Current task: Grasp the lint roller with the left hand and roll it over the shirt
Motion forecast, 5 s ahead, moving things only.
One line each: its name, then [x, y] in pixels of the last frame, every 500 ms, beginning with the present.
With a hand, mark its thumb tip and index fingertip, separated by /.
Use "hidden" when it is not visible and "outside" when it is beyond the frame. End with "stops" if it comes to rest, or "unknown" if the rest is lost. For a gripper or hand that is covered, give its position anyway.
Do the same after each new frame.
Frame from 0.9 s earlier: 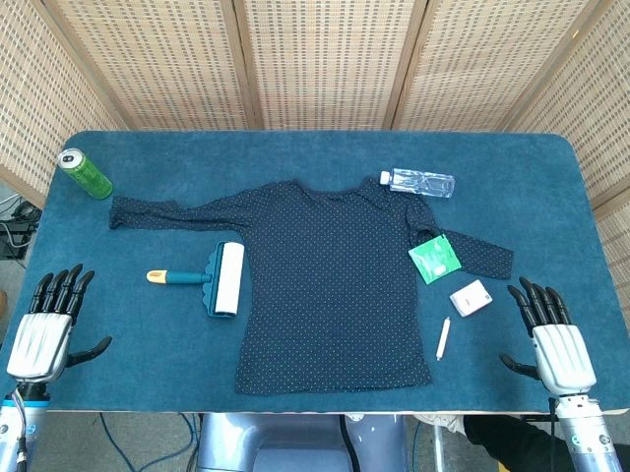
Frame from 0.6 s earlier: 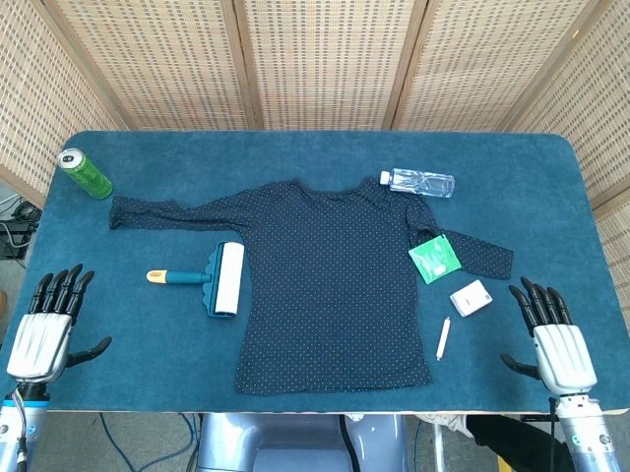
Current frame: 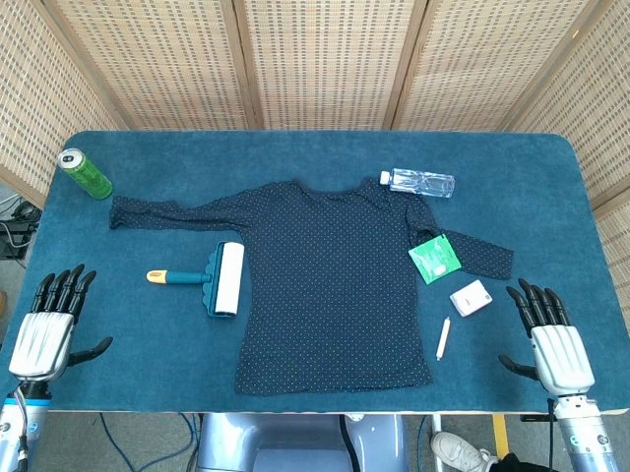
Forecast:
teal lint roller: [200, 279] [200, 279] [200, 279] [200, 279] [200, 279] [201, 279] [208, 272] [227, 252] [250, 254] [290, 256] [310, 262]
left robot hand: [112, 338]/[94, 271] [129, 310]/[120, 245] [151, 282]/[146, 261] [159, 285]/[159, 262] [168, 288]/[170, 265] [175, 288]/[174, 270] [180, 279]/[179, 262] [200, 261]/[197, 246] [225, 263]/[224, 248] [266, 263]/[269, 249] [286, 269]/[289, 255]
right robot hand: [499, 356]/[507, 287] [503, 354]/[513, 285] [505, 352]/[514, 283] [504, 351]/[513, 283] [503, 351]/[512, 283] [502, 351]/[511, 283] [503, 351]/[512, 283] [510, 348]/[522, 280] stops

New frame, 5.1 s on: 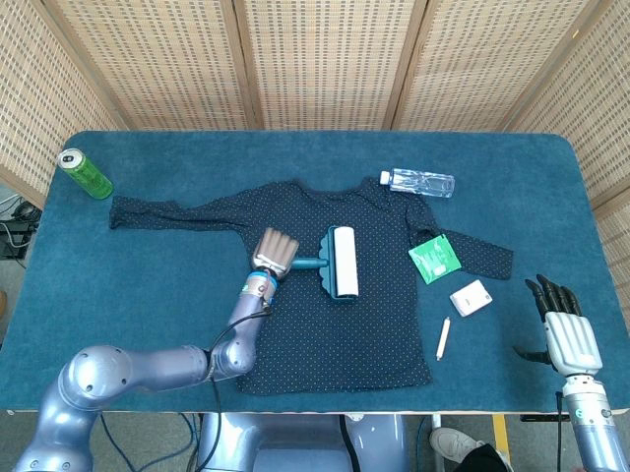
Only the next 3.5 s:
teal lint roller: [313, 264] [254, 252] [237, 251] [275, 255] [308, 259] [280, 258] [237, 260] [223, 265]
left robot hand: [289, 270]/[292, 257] [227, 263]/[229, 247] [211, 261]/[211, 245] [247, 265]/[250, 249] [282, 269]/[285, 254] [254, 267]/[257, 251] [209, 272]/[210, 254] [193, 278]/[197, 258]
right robot hand: [514, 347]/[526, 280] [506, 350]/[515, 283] [503, 353]/[510, 285] [507, 351]/[516, 284] [509, 350]/[518, 283] [503, 352]/[511, 285] [494, 357]/[498, 289] [492, 358]/[496, 291]

